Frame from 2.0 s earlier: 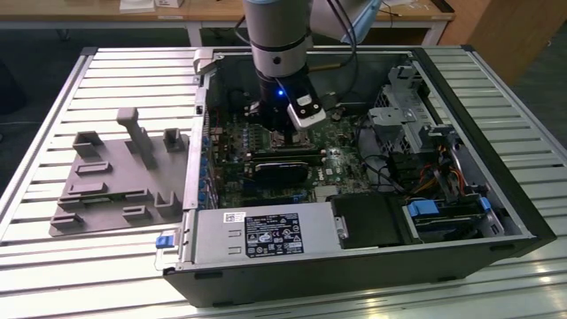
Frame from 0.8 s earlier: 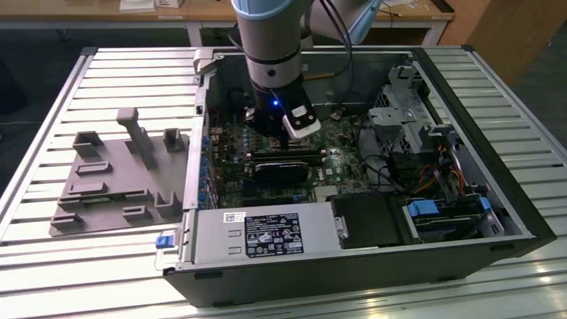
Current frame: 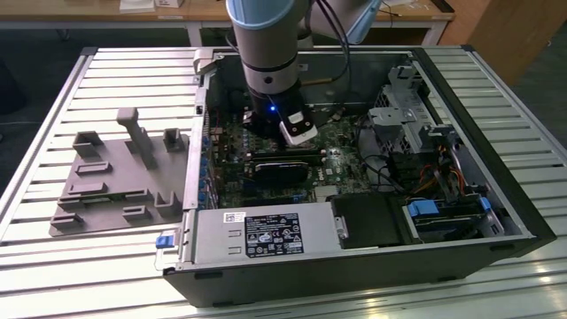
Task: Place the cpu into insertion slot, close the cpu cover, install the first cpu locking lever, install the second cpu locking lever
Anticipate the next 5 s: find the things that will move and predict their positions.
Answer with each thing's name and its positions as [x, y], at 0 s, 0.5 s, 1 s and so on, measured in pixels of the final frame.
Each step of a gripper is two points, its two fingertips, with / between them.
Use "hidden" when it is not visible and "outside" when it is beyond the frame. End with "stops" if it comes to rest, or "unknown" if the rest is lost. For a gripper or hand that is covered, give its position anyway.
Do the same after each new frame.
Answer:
gripper: [283, 151]/[283, 151] [280, 151]/[280, 151] [279, 151]/[278, 151] [277, 151]/[277, 151] [277, 151]/[276, 151] [276, 152]/[276, 152] [274, 152]/[274, 152] stops

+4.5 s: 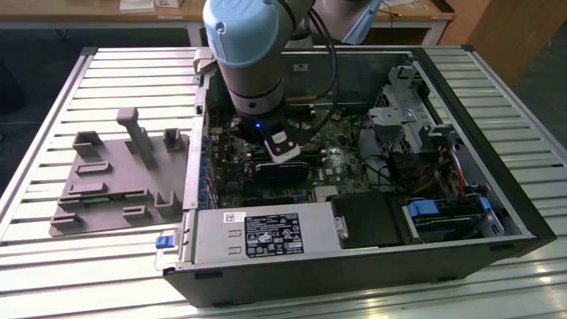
gripper: [271, 151]/[271, 151] [271, 151]/[270, 151] [270, 152]/[269, 152] [269, 152]/[269, 152] [269, 152]/[269, 152] [270, 149]/[269, 149] [270, 146]/[270, 146] [270, 144]/[270, 144] [275, 146]/[275, 146] [283, 146]/[283, 146] [288, 145]/[287, 145]

